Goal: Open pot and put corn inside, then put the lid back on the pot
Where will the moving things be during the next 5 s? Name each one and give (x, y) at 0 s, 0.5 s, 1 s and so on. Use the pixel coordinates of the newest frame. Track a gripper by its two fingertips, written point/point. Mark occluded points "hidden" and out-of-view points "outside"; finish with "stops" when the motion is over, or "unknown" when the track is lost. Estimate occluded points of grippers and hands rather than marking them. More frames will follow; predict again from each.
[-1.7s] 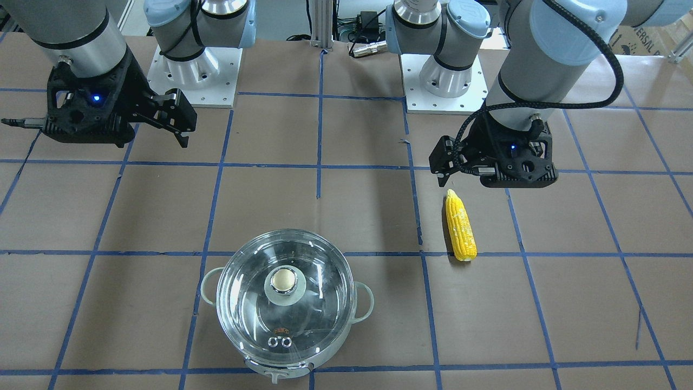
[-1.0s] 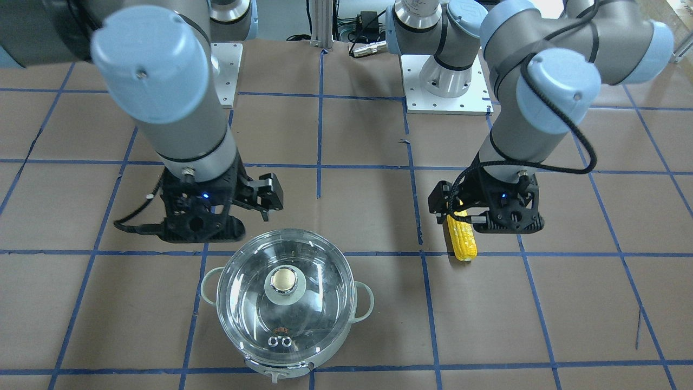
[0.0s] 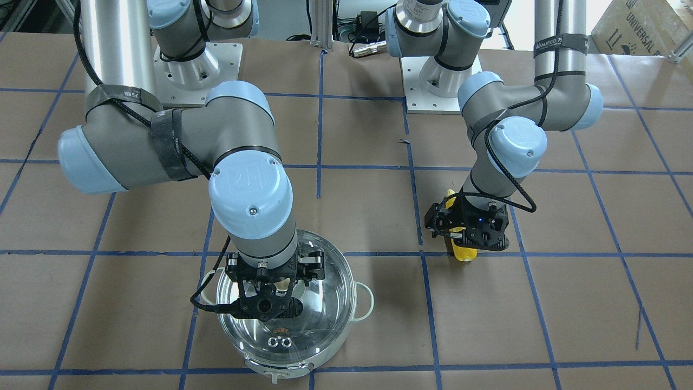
glass pot lid: (285, 295) (269, 295) (253, 295) (229, 295) (141, 294) (84, 289) (53, 280) (55, 267) (61, 254) (67, 240) (70, 237)
yellow corn cob: (460, 226) (460, 226) (460, 226) (461, 226) (469, 222) (466, 198) (439, 191) (391, 219) (346, 256) (301, 293) (290, 304)
robot's left gripper: (476, 240)/(436, 236) (478, 237)/(440, 232) (478, 245)/(441, 241) (467, 250)/(440, 247) (469, 248)/(452, 246) (486, 229)/(472, 230) (430, 224)/(417, 226) (357, 267)/(343, 271) (305, 309)/(291, 315) (298, 318)/(283, 324) (313, 312)/(268, 329)
robot's right gripper: (307, 278)/(260, 279) (300, 281)/(268, 282) (294, 281)/(265, 282) (244, 278)/(213, 280) (150, 279)/(117, 283) (75, 277)/(42, 283) (57, 265)/(25, 272) (66, 235)/(35, 241) (74, 224)/(43, 229) stops

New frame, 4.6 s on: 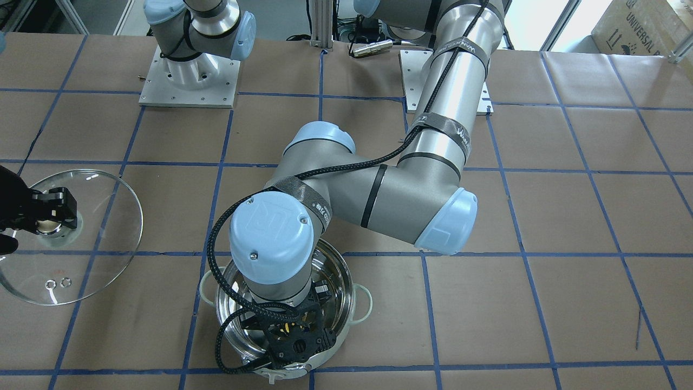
glass pot lid: (68, 236) (71, 238) (94, 243) (133, 252) (181, 265) (231, 278) (281, 292) stops
robot's left gripper: (301, 317)/(281, 325) (316, 311)/(266, 328) (351, 311)/(297, 318) (433, 257)/(376, 257) (480, 188)/(426, 187) (480, 187)/(427, 186) (483, 184)/(430, 183) (483, 185)/(430, 184) stops
robot's right gripper: (75, 223)/(45, 228) (76, 223)/(45, 228) (111, 232)/(79, 237) (167, 240)/(135, 245) (238, 267)/(207, 269) (292, 280)/(263, 278) (298, 280)/(271, 279) (299, 280)/(272, 279) (298, 282)/(271, 280) (299, 283)/(271, 281) (295, 277)/(242, 275)

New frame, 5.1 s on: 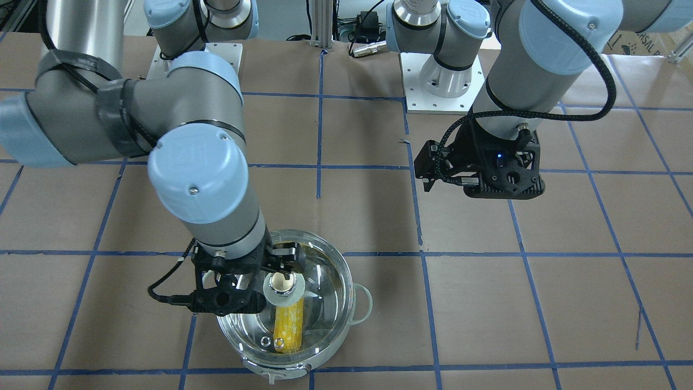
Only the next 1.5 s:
robot's right gripper: (286, 271)/(233, 270) (220, 198)/(166, 201) (200, 159)/(145, 162) (196, 157)/(140, 161)

